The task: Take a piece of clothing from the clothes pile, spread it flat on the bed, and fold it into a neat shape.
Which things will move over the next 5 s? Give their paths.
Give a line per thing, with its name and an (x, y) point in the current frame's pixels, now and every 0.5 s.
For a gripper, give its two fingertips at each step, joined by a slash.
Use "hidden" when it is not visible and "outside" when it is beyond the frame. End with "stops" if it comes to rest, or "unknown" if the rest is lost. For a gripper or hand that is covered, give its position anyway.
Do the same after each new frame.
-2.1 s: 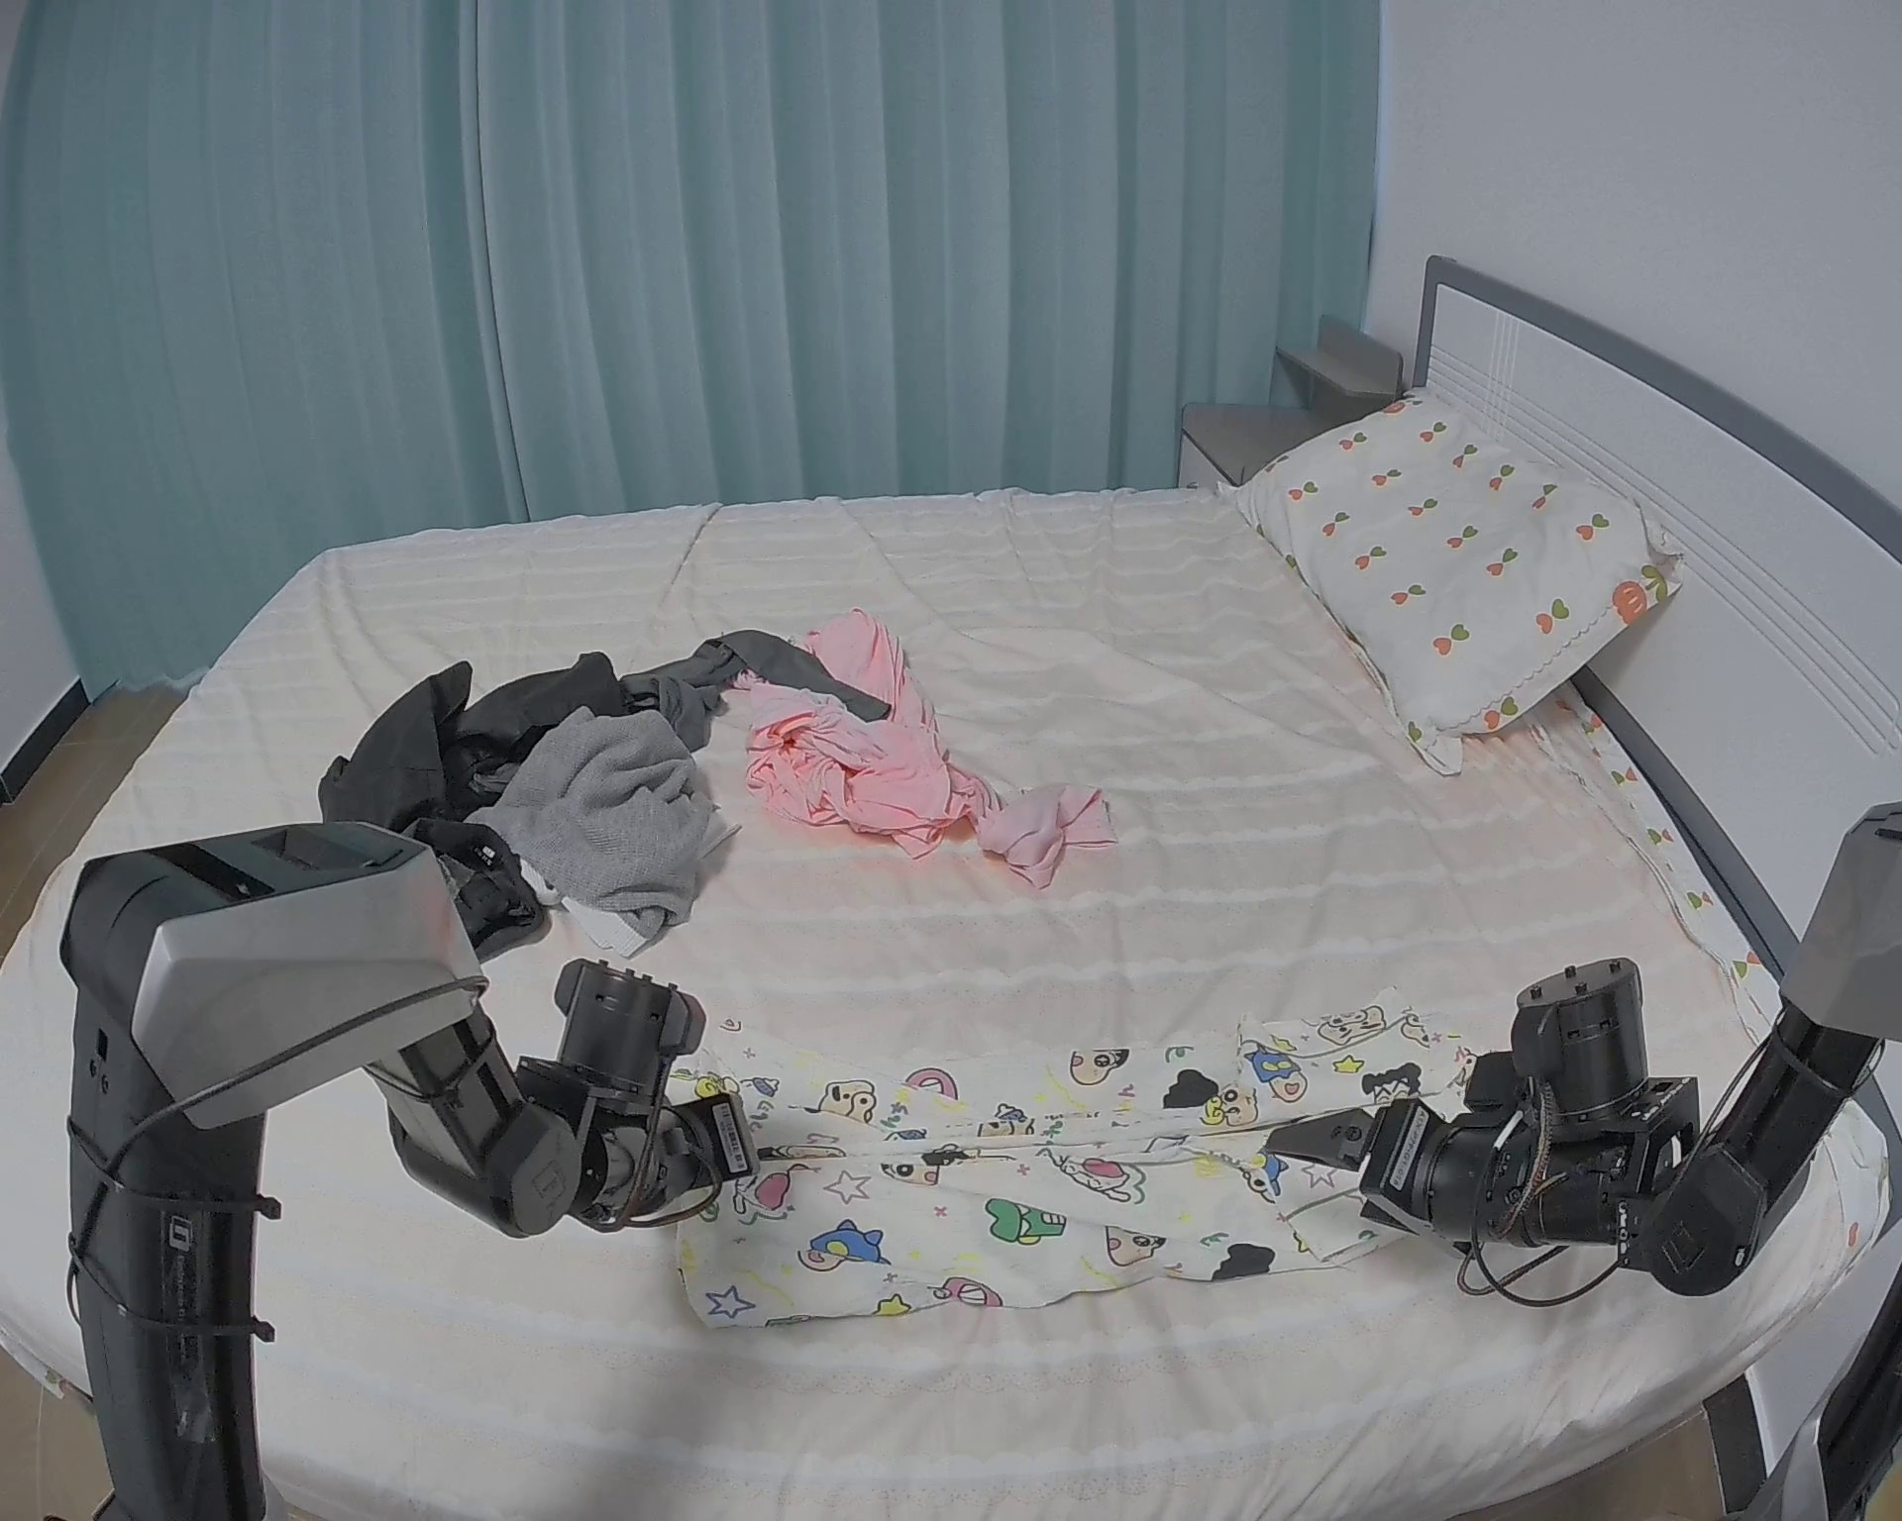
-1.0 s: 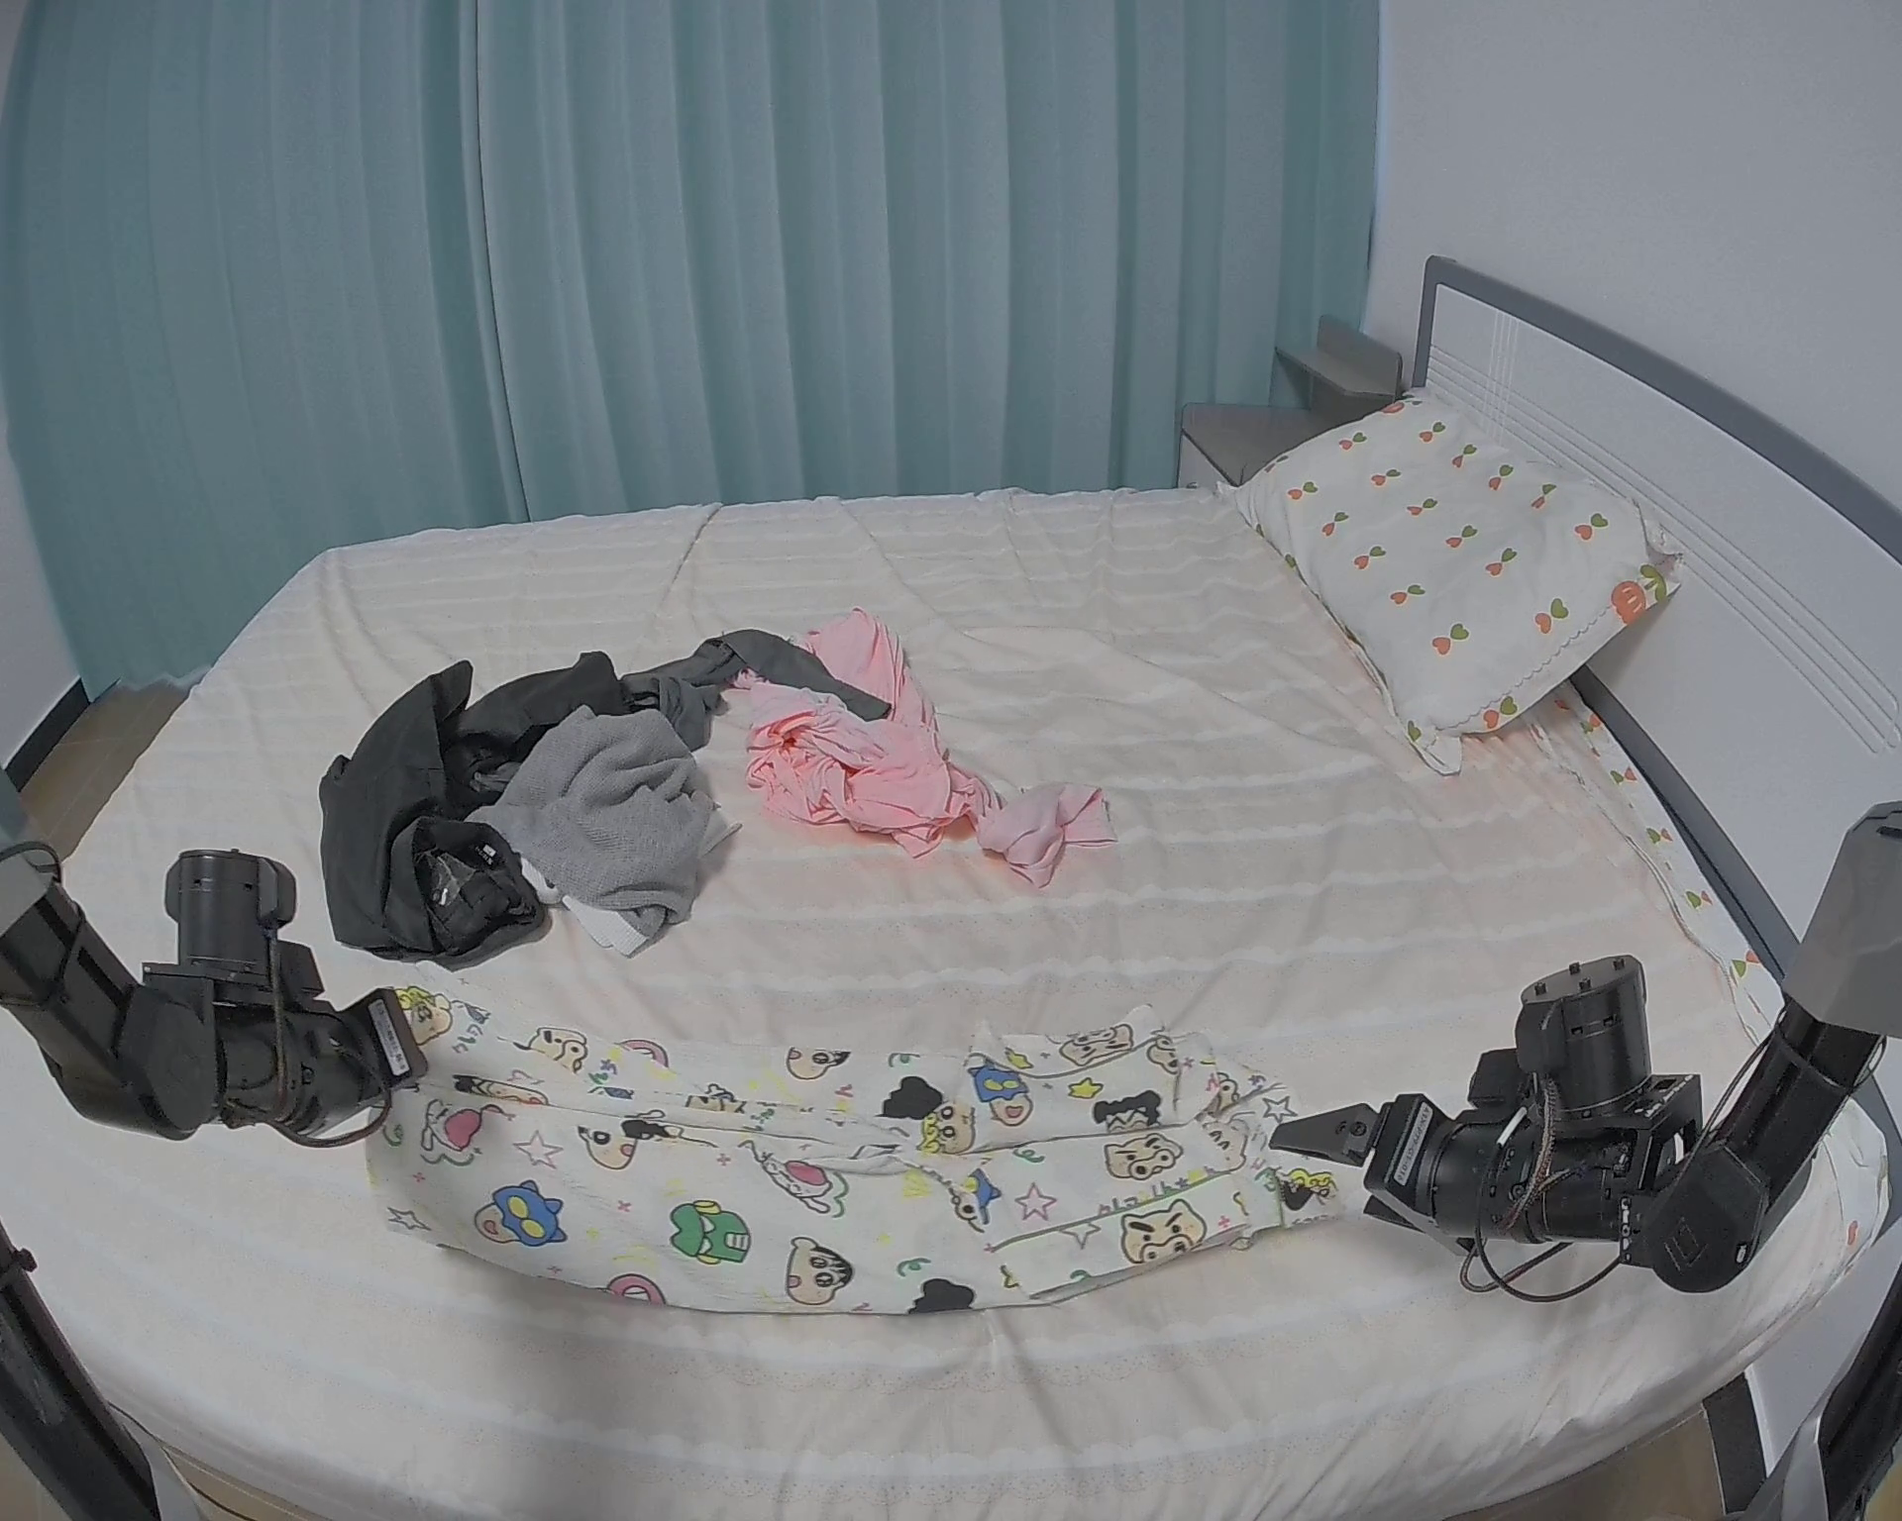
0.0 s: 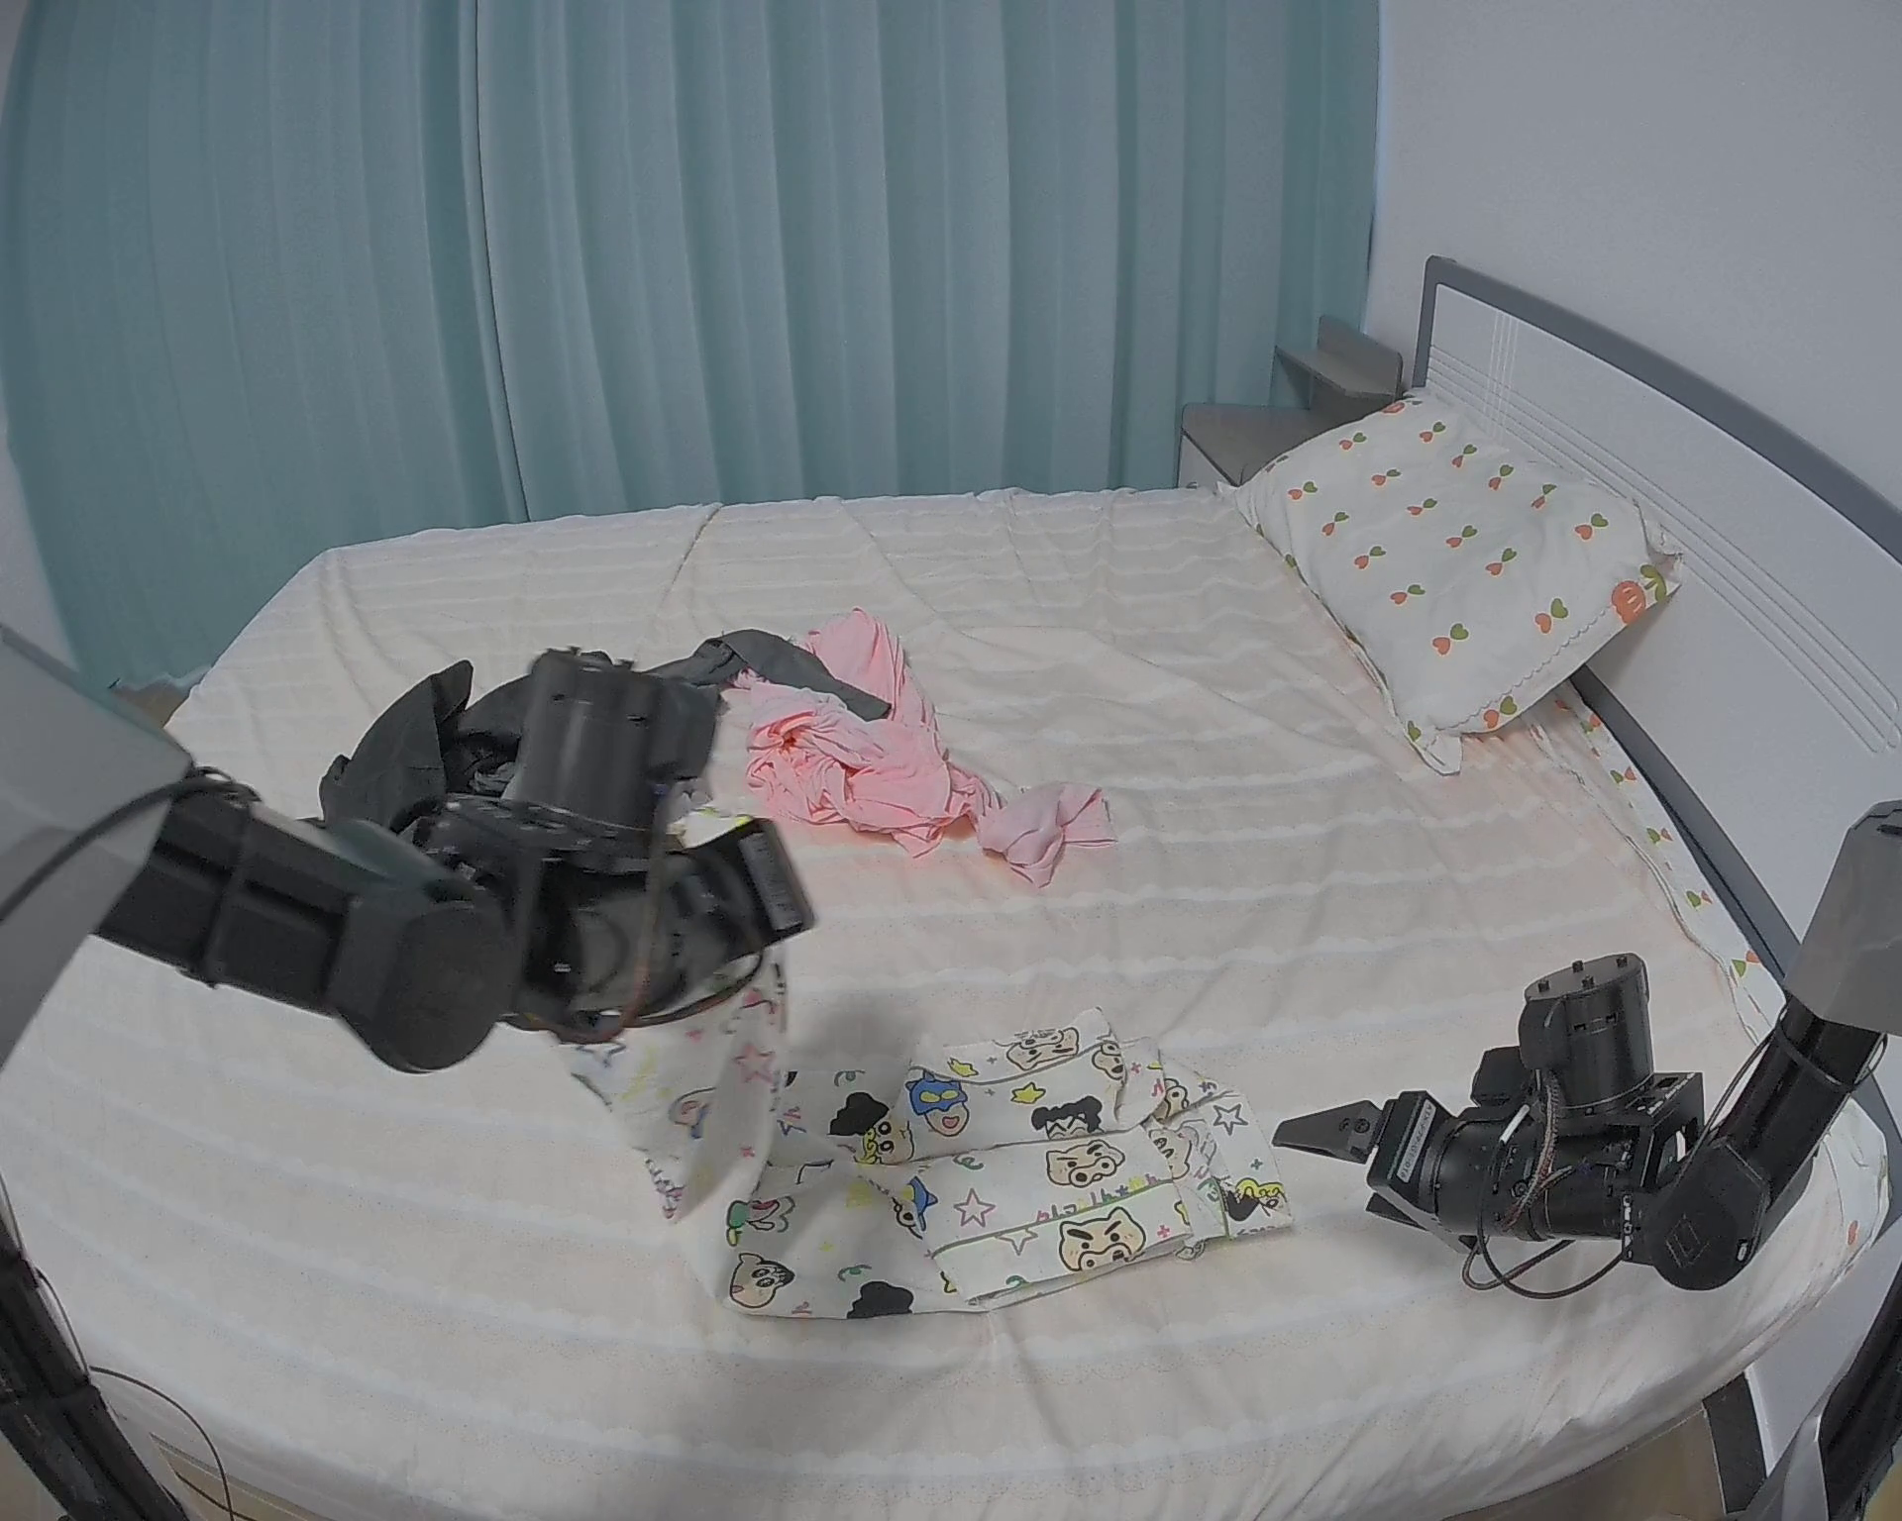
white cartoon-print garment: (880, 1141) (985, 1145) (1005, 1133) (1024, 1168) stops
robot's left gripper: (811, 910)/(821, 906) (1002, 939)/(1011, 935) (1048, 890)/(1071, 876) (984, 887)/(1121, 798) (776, 1039)/(902, 948) (666, 1159)/(751, 1056) (640, 1220)/(715, 1118) (641, 1231)/(717, 1131) stops
robot's right gripper: (1283, 1133)/(1373, 1200) (1285, 1134)/(1374, 1201) (1285, 1136)/(1375, 1203) (1284, 1138)/(1375, 1204) (1281, 1115)/(1369, 1183) (1206, 1000)/(1298, 1067) (1191, 1042)/(1290, 1096) (1167, 1047)/(1268, 1099) (1178, 1064)/(1227, 1090) (1210, 1035)/(1215, 1037) (1193, 990)/(1209, 999)

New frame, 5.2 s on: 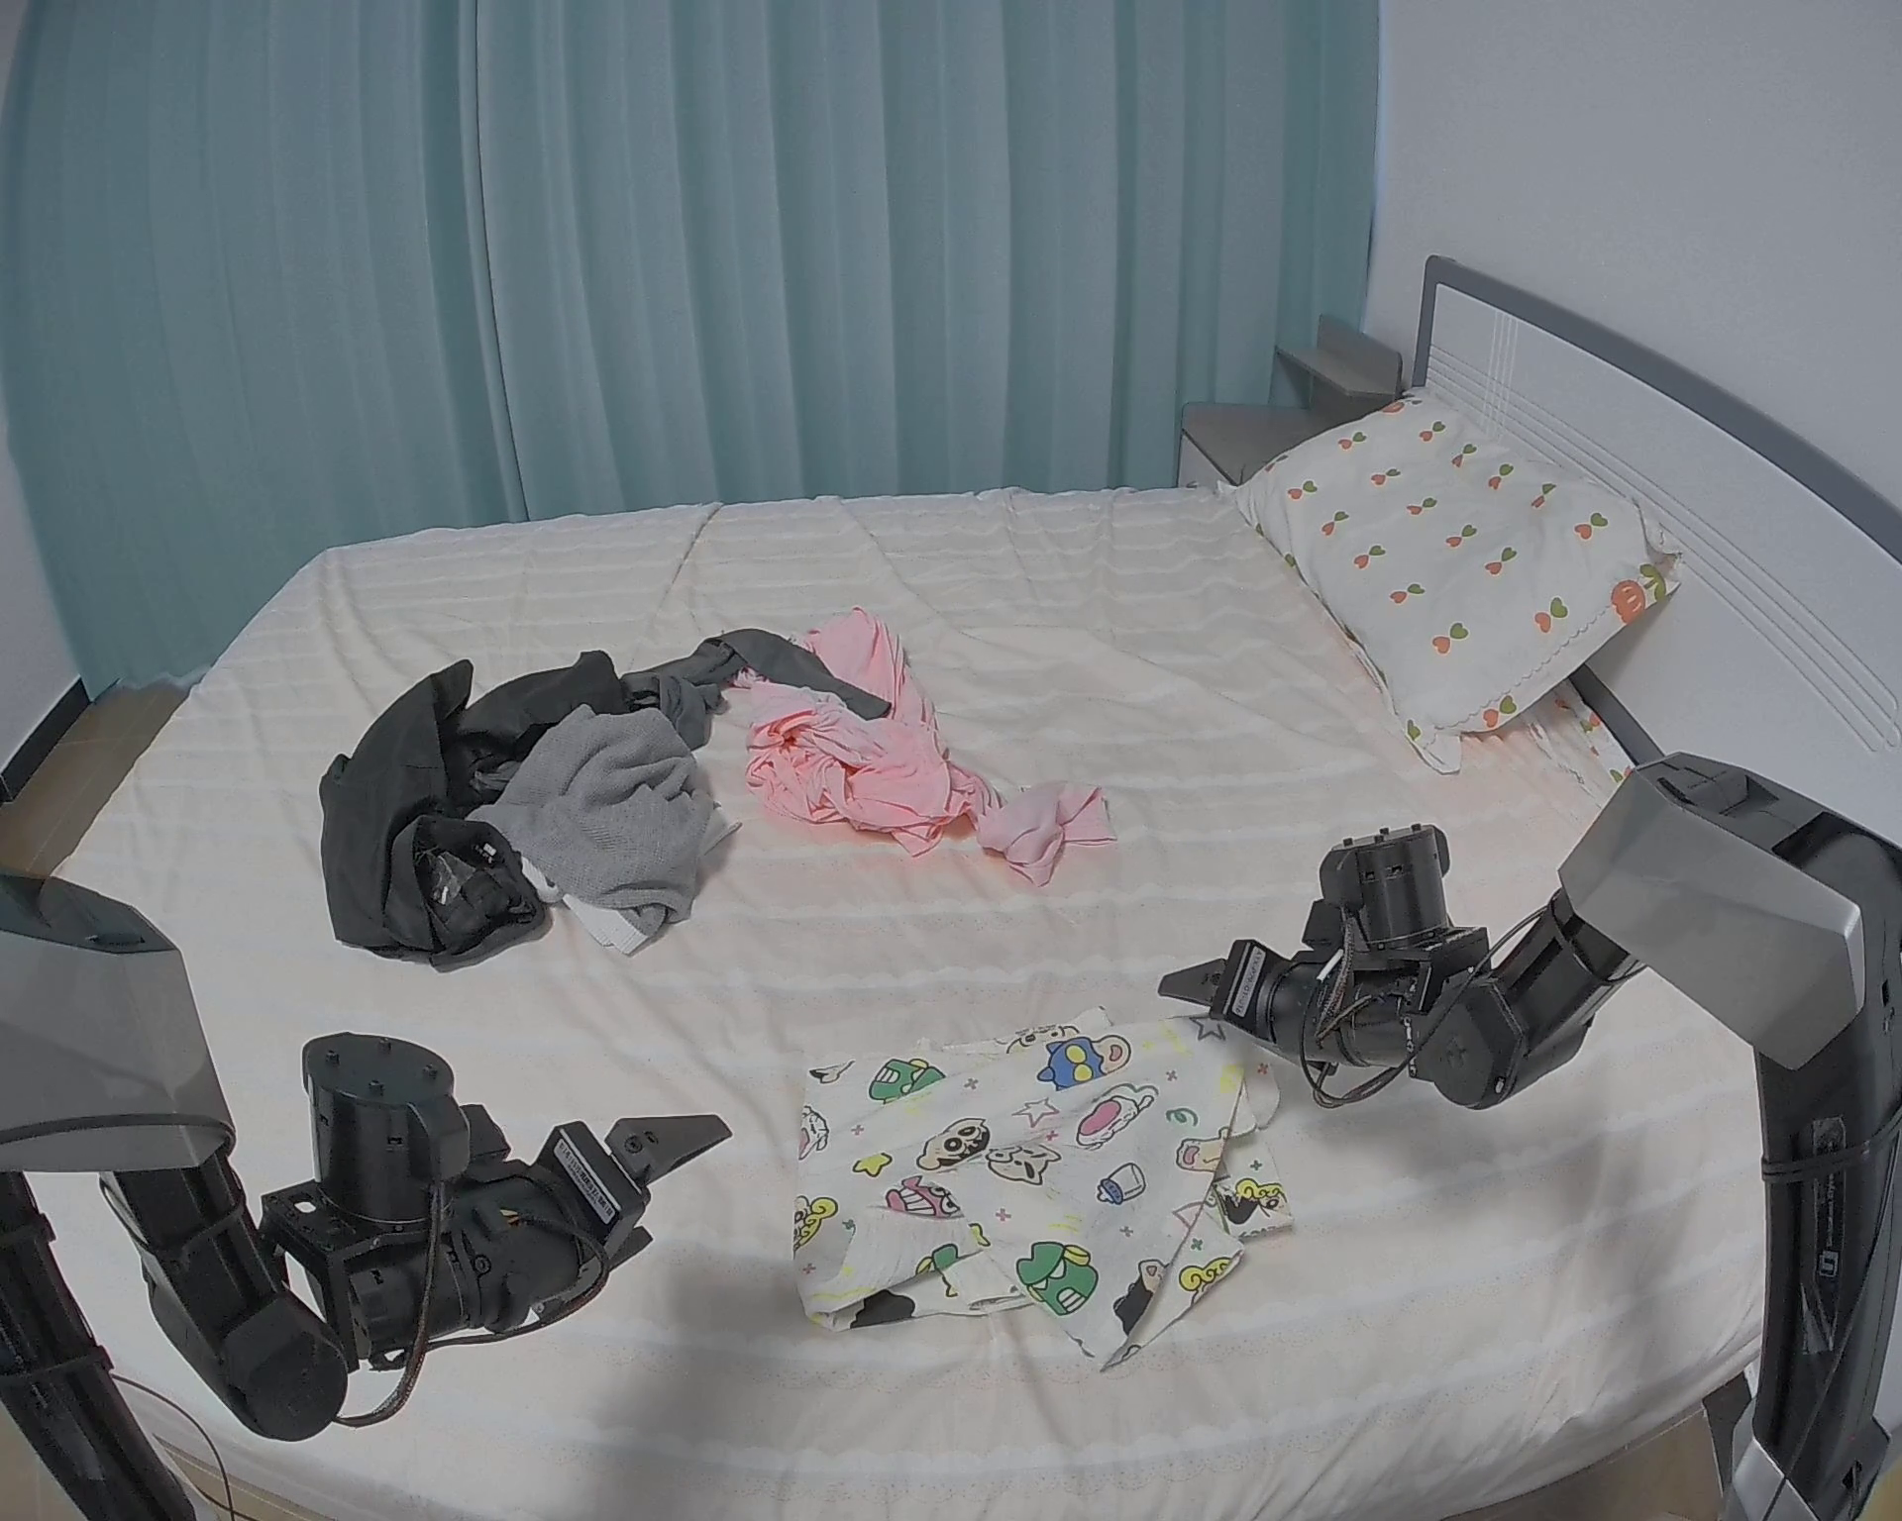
white cartoon-print garment: (1037, 1173) (1037, 1173) (1037, 1173) (1048, 1171) (1073, 1172) (1087, 1178) (1085, 1175) (1083, 1172) (1079, 1168) (1076, 1164) (1073, 1153)
robot's right gripper: (1162, 983)/(1244, 1028) (1198, 1065)/(1302, 1116) (1094, 1237)/(1215, 1256) (1072, 1283)/(1199, 1292) (1059, 1290)/(1185, 1294) (1062, 1299)/(1189, 1295) (1117, 1279)/(1132, 1278) (1181, 1242)/(1186, 1241) (1226, 1153)/(1231, 1151) (1229, 1059)/(1233, 1056) (1213, 1005)/(1217, 1001)

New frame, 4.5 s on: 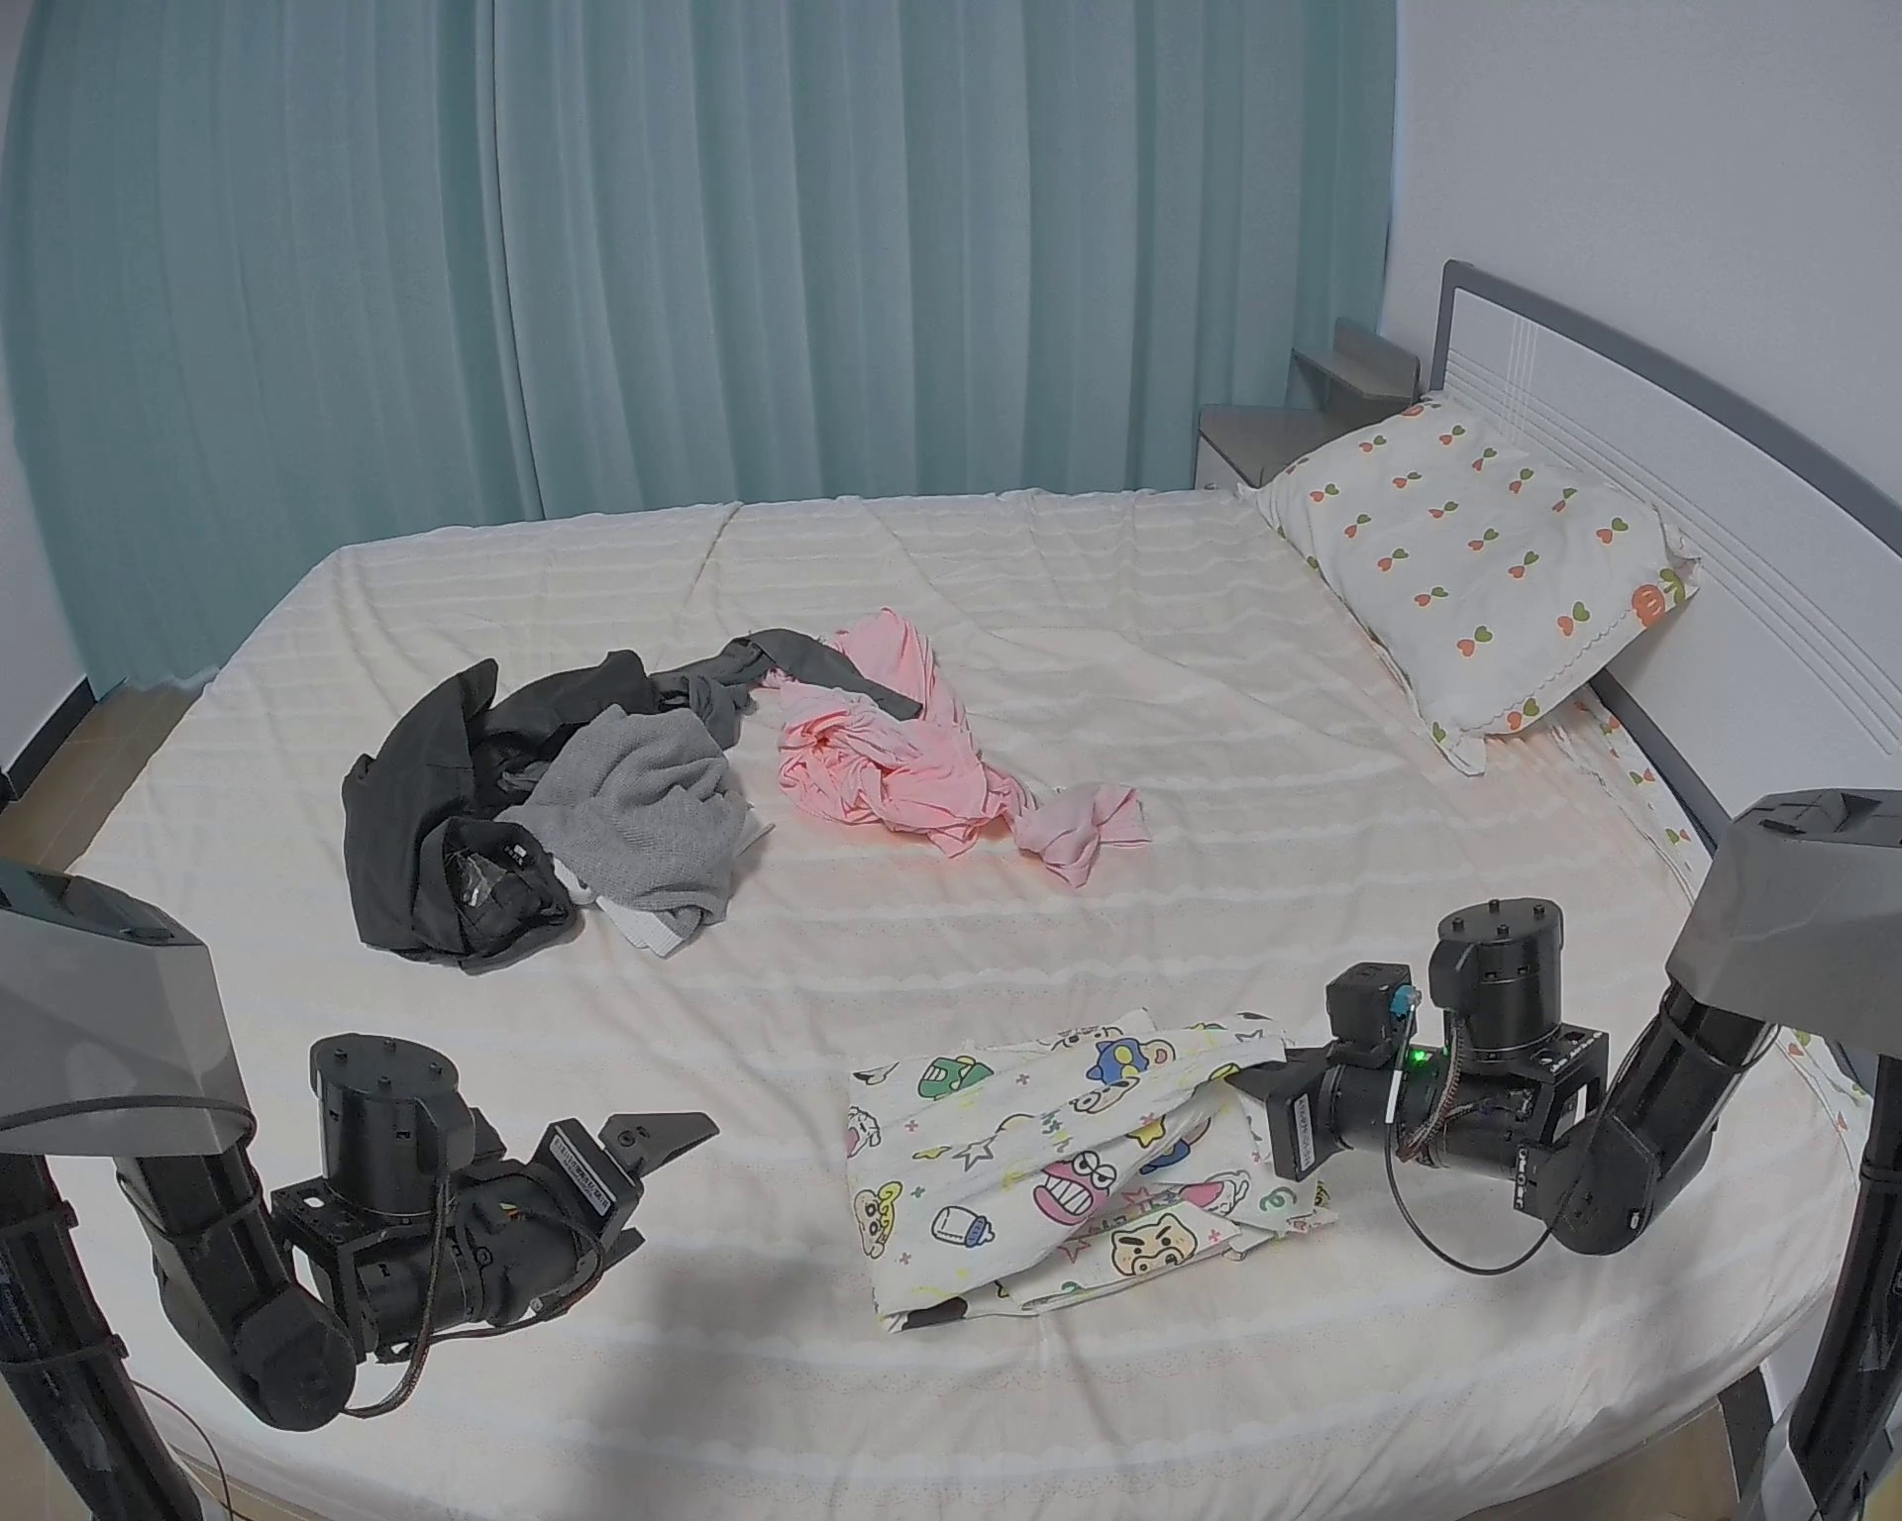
robot's left gripper: (636, 1235)/(707, 1131) (635, 1235)/(706, 1132) (635, 1235)/(706, 1132) (635, 1236)/(707, 1133) (635, 1235)/(707, 1132) (637, 1235)/(709, 1132) (640, 1237)/(712, 1134) (639, 1239)/(711, 1136) (641, 1240)/(714, 1138) (670, 1234)/(746, 1135) (762, 1227)/(876, 1162)
robot's right gripper: (1229, 1059)/(1233, 1056) (1213, 1005)/(1217, 1001) (1255, 1095)/(1259, 1092) (1286, 1256)/(1291, 1250) (1302, 1225)/(1385, 1164) (1269, 1051)/(1345, 1046) (1198, 1059)/(1275, 1064) (1241, 1004)/(1245, 1005) (1233, 967)/(1286, 974) (1279, 1026)/(1360, 1046) (1252, 1111)/(1336, 1119)

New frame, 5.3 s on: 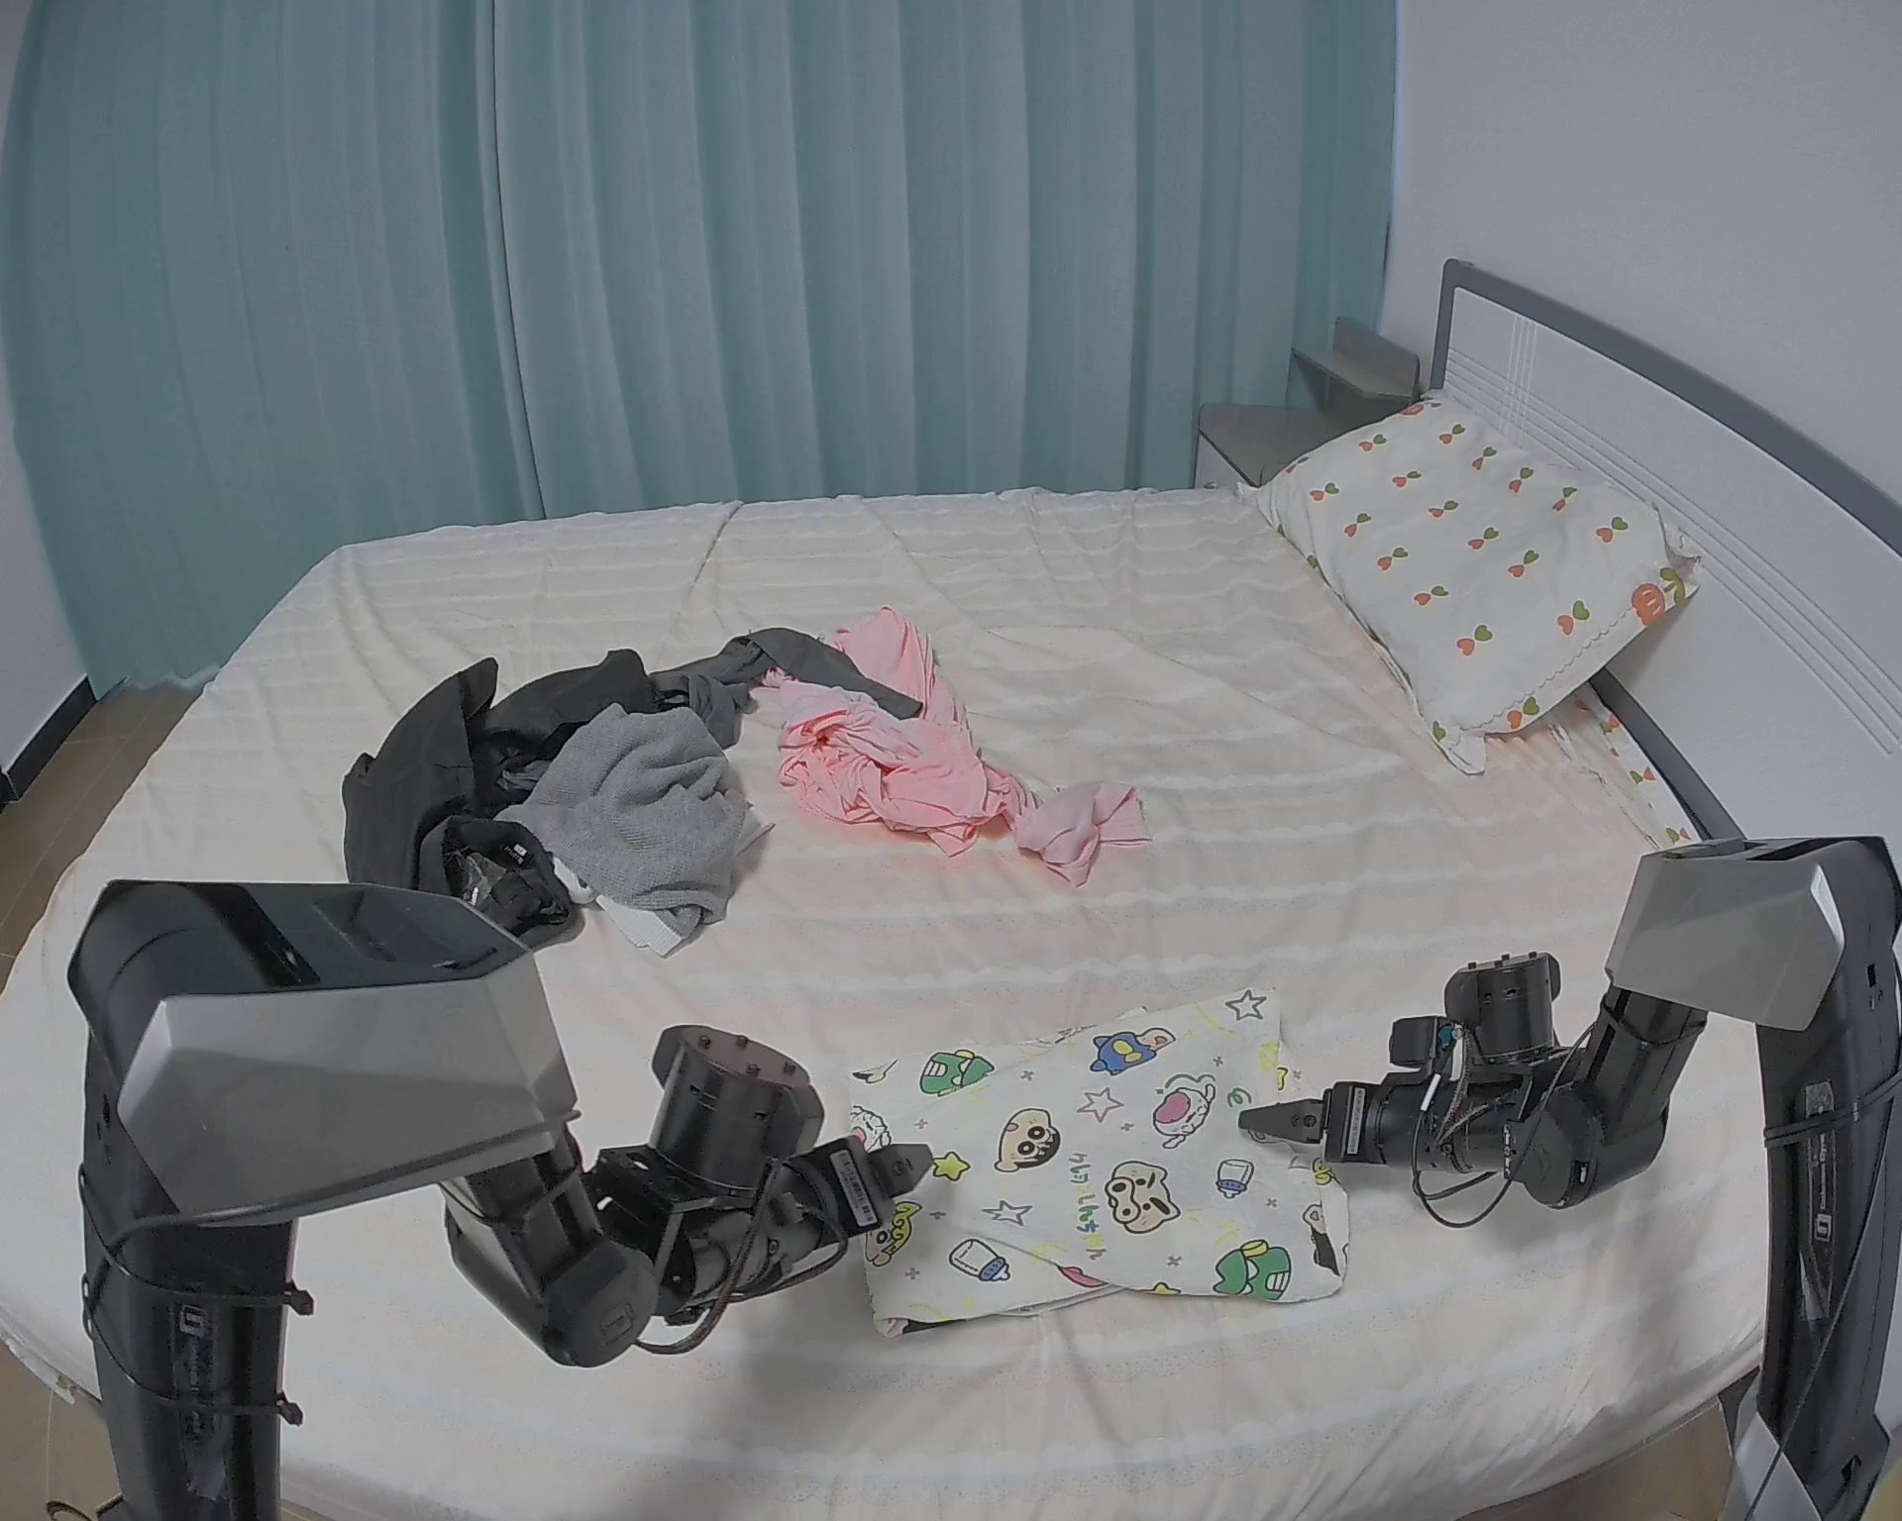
robot's left gripper: (798, 1199)/(927, 1156) (832, 1202)/(961, 1173) (937, 1179)/(946, 1177) (912, 1196)/(921, 1193) (906, 1190)/(915, 1187) (904, 1171)/(913, 1168) (915, 1153)/(924, 1149) (924, 1125)/(934, 1121) (916, 1123)/(925, 1120) (887, 1132)/(905, 1125) (779, 1163)/(902, 1111)
robot's right gripper: (1243, 1117)/(1327, 1124) (1209, 1130)/(1291, 1135) (1200, 1150)/(1229, 1151) (1182, 1130)/(1187, 1130) (1186, 1136)/(1191, 1136) (1181, 1126)/(1186, 1126) (1183, 1114)/(1187, 1115) (1191, 1100)/(1196, 1100) (1190, 1098)/(1195, 1098) (1176, 1103)/(1196, 1105) (1205, 1073)/(1291, 1091)

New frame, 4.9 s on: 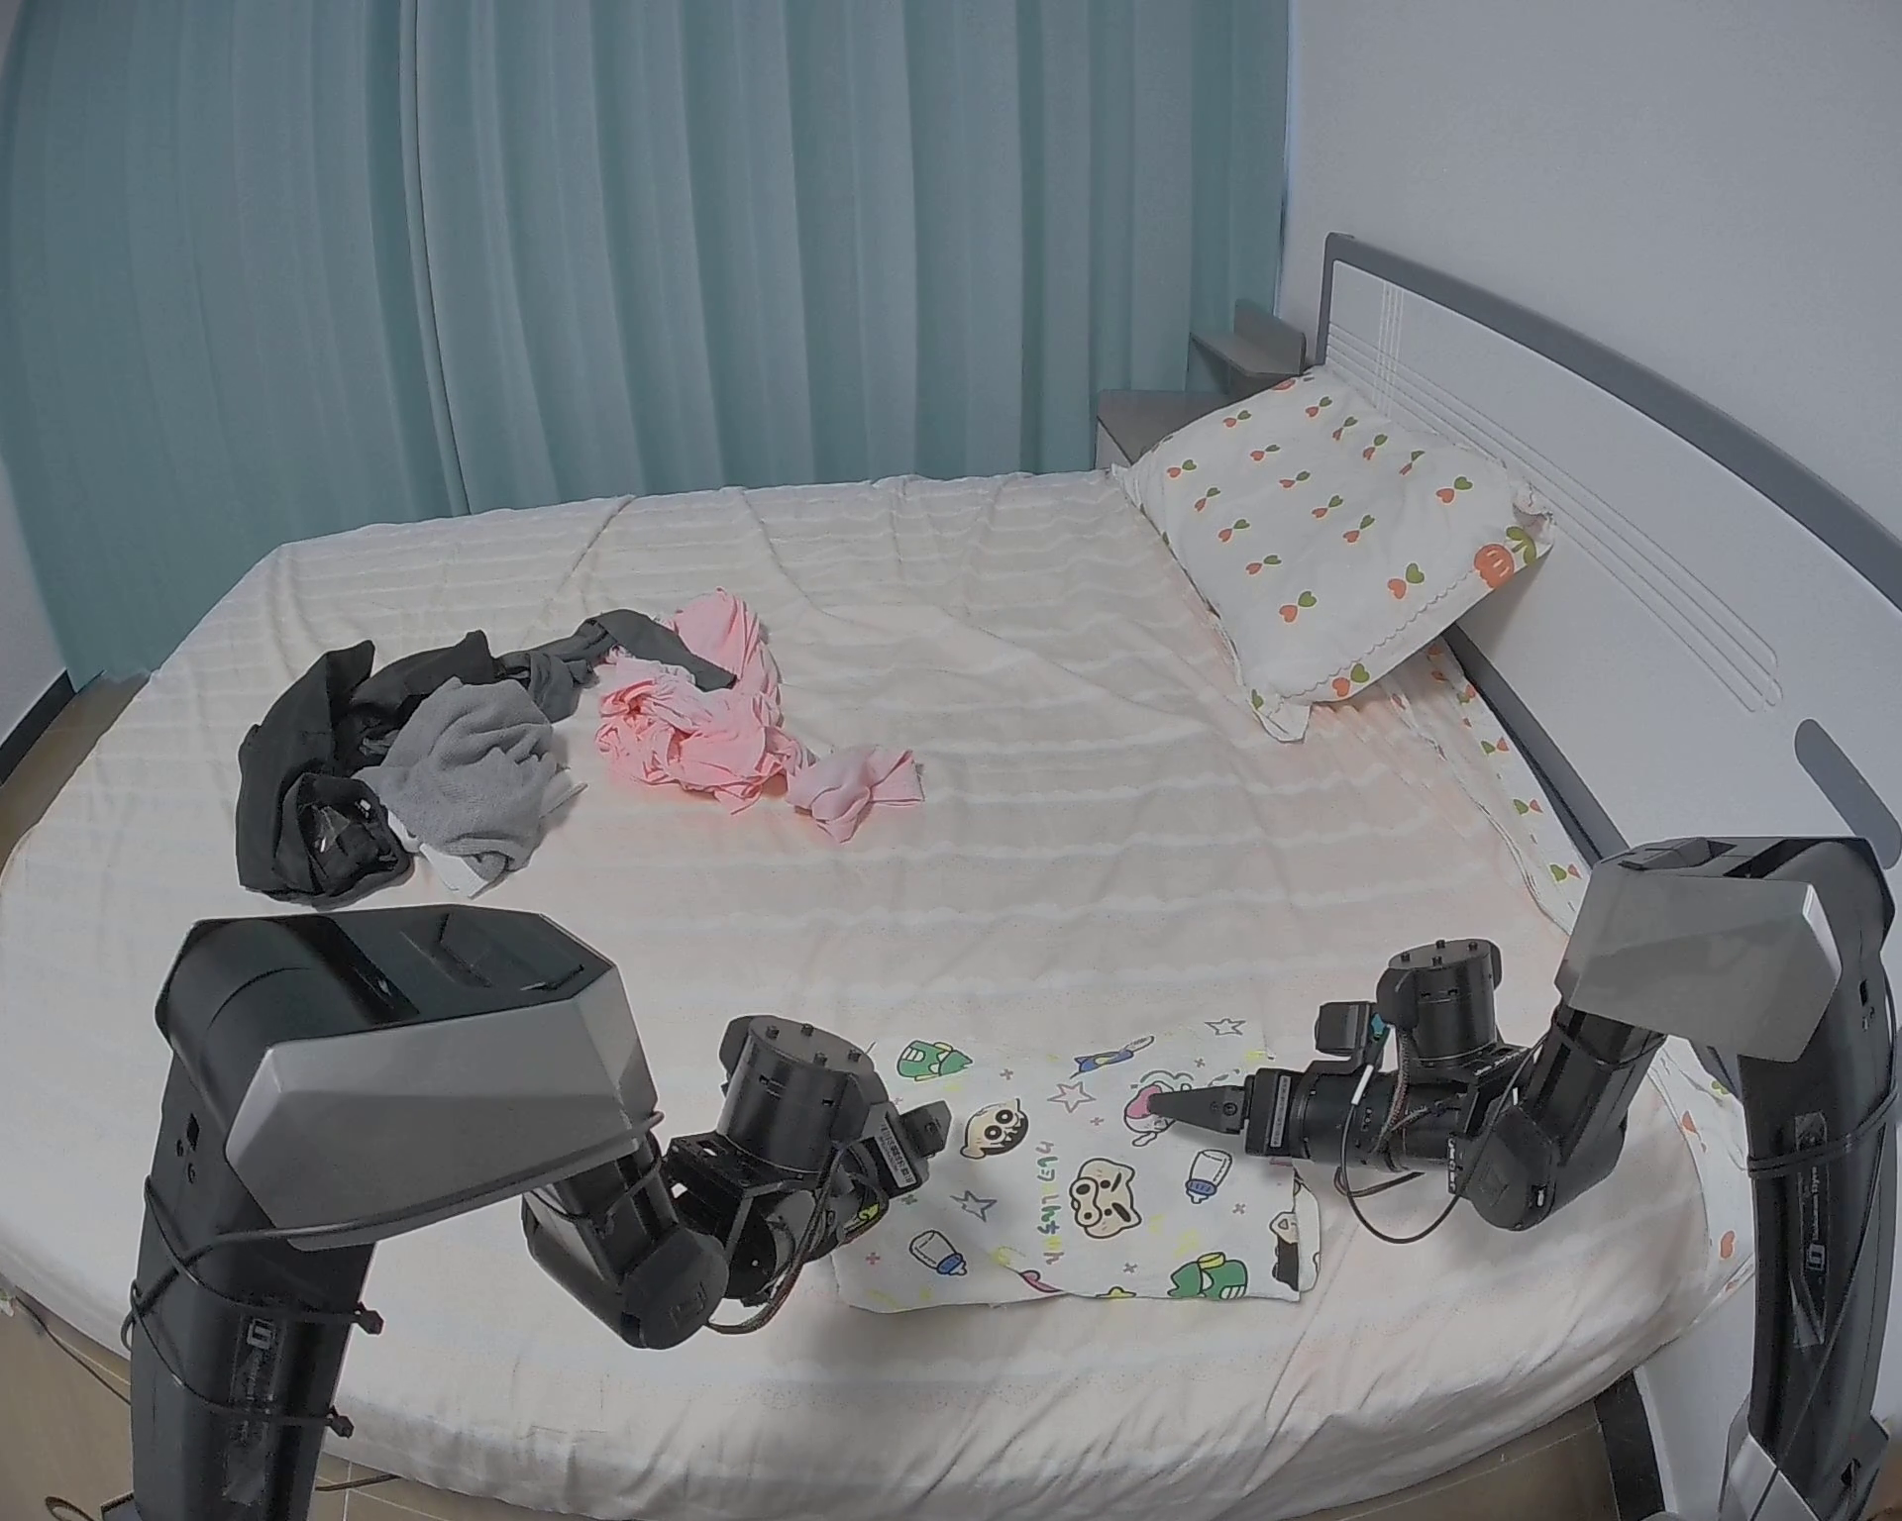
robot's left gripper: (802, 1166)/(927, 1116) (630, 1054)/(737, 975) (435, 873)/(521, 760) (268, 898)/(375, 833) (106, 1146)/(233, 1175) (14, 1232)/(132, 1259) (40, 1253)/(165, 1298) (101, 1269)/(242, 1355) stops
robot's right gripper: (1172, 1092)/(1257, 1105) (1357, 929)/(1440, 966) (1578, 767)/(1651, 816) (1757, 1007)/(1819, 998) (1777, 1304)/(1865, 1208) (1765, 1319)/(1870, 1232) (1783, 1299)/(1887, 1225) (1741, 1349)/(1846, 1237) (1778, 1298)/(1890, 1213) (1758, 1324)/(1862, 1228) (1747, 1345)/(1836, 1248)

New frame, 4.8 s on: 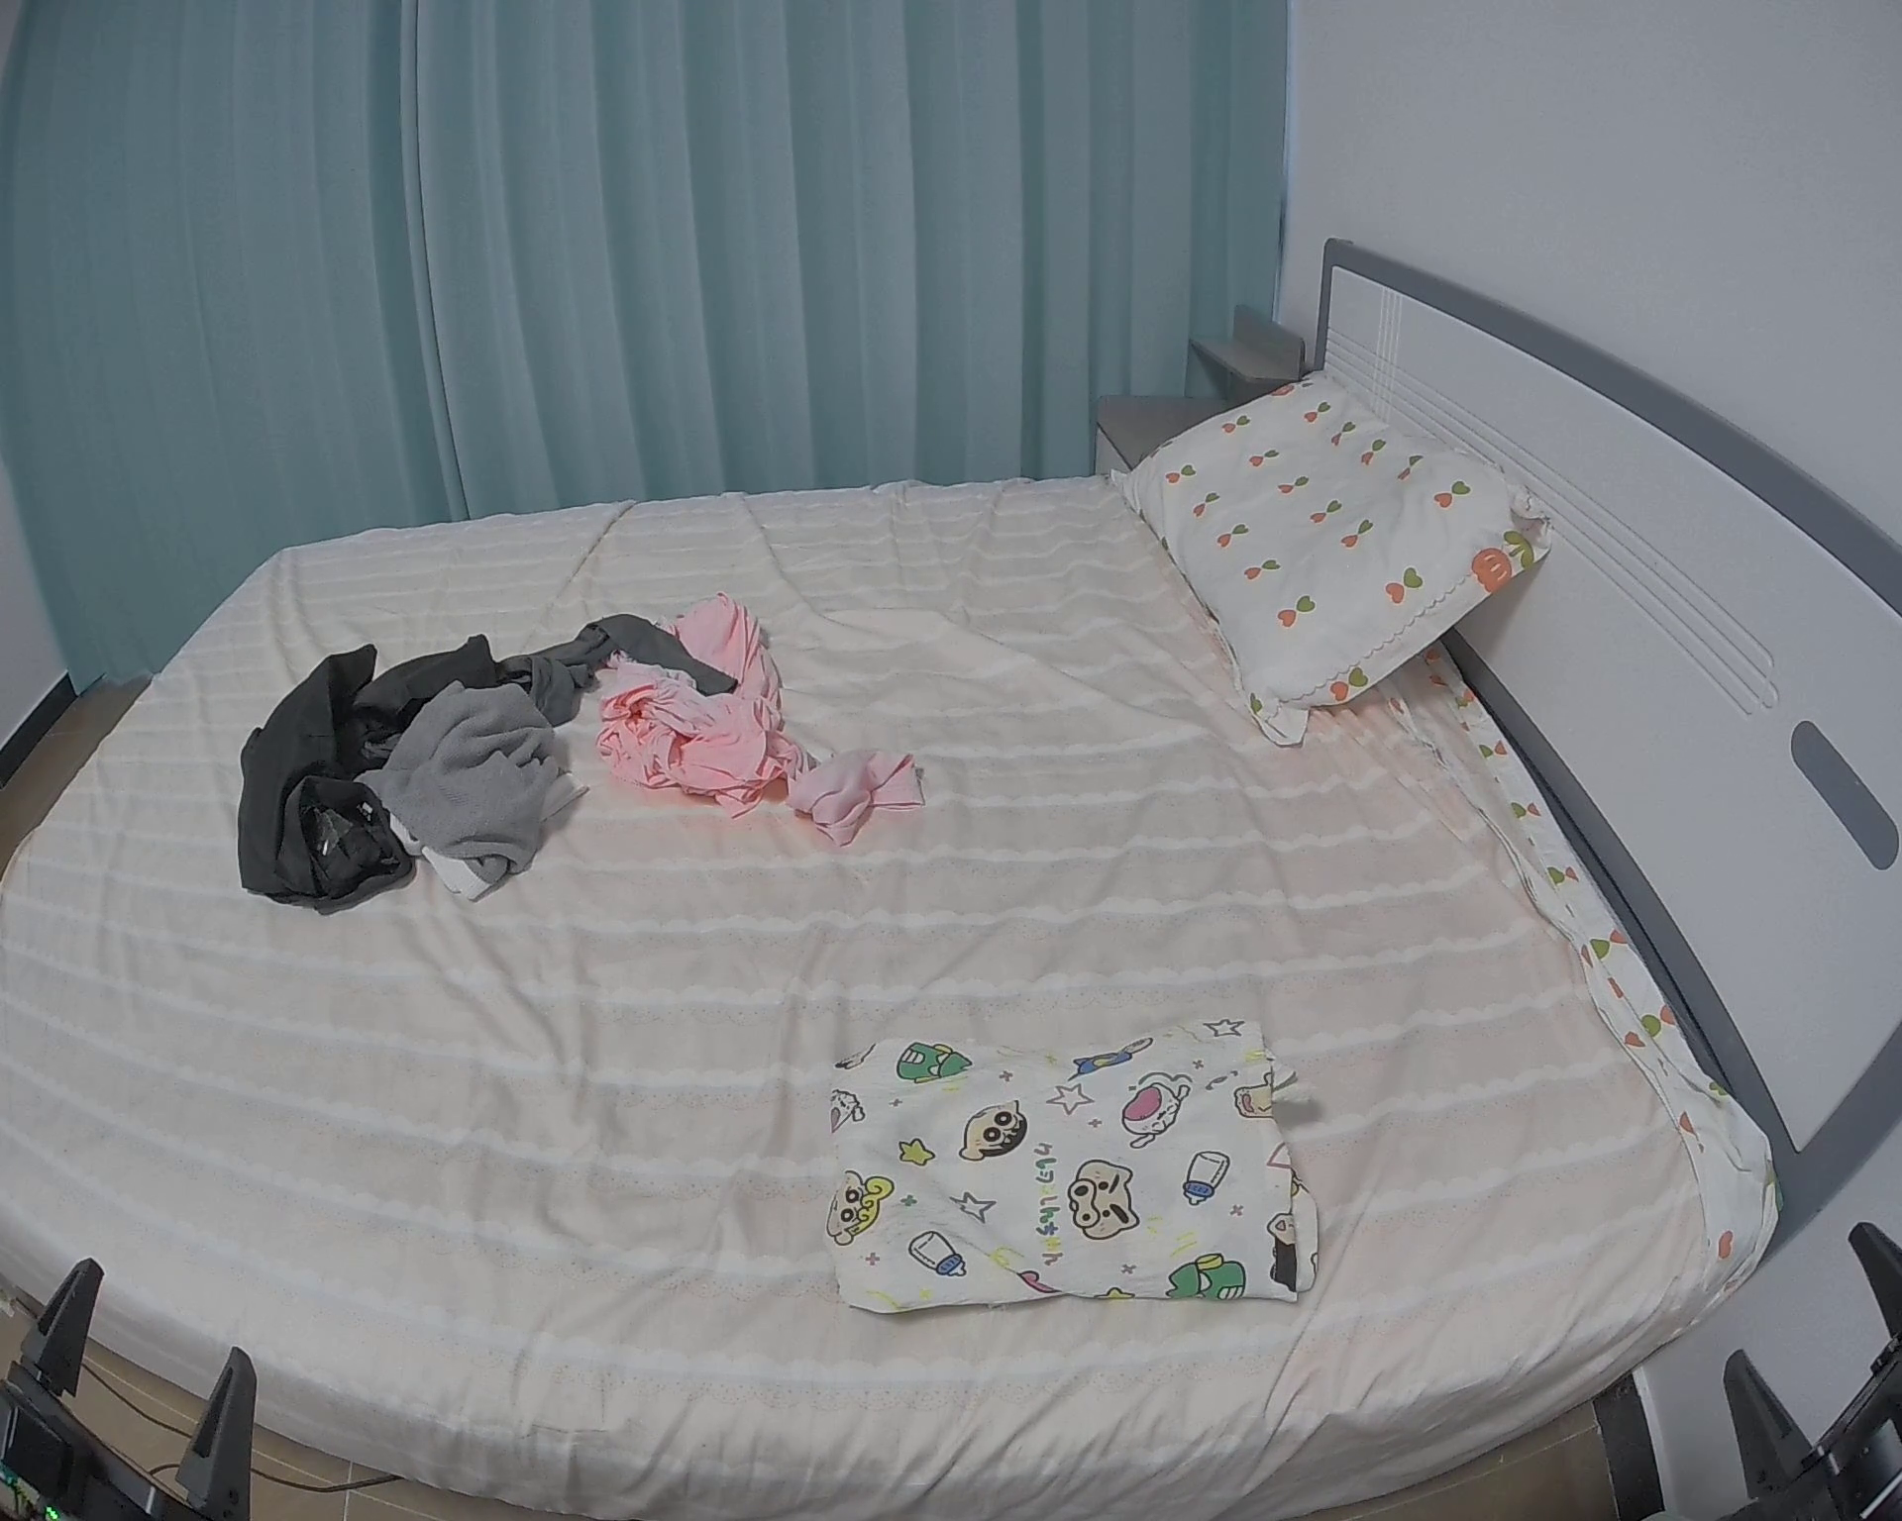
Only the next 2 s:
robot's right gripper: (1734, 1357)/(1846, 1236) (1769, 1302)/(1874, 1220) stops

